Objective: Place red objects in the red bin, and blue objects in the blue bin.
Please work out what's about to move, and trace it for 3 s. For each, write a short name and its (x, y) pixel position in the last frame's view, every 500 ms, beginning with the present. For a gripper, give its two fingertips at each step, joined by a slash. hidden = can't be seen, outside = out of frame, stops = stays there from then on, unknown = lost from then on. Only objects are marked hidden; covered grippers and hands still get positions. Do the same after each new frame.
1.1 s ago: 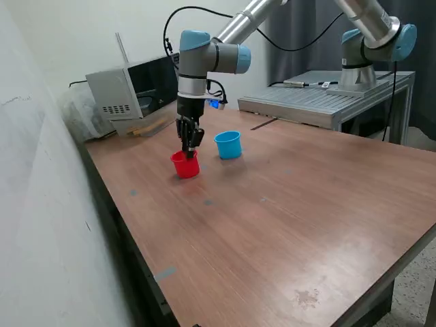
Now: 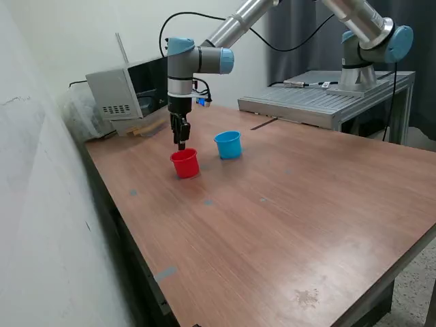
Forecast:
gripper: (179, 148)/(179, 148) (182, 126)/(190, 135) (228, 64)/(245, 67) (284, 19)/(305, 18) (317, 13)/(341, 11) stops

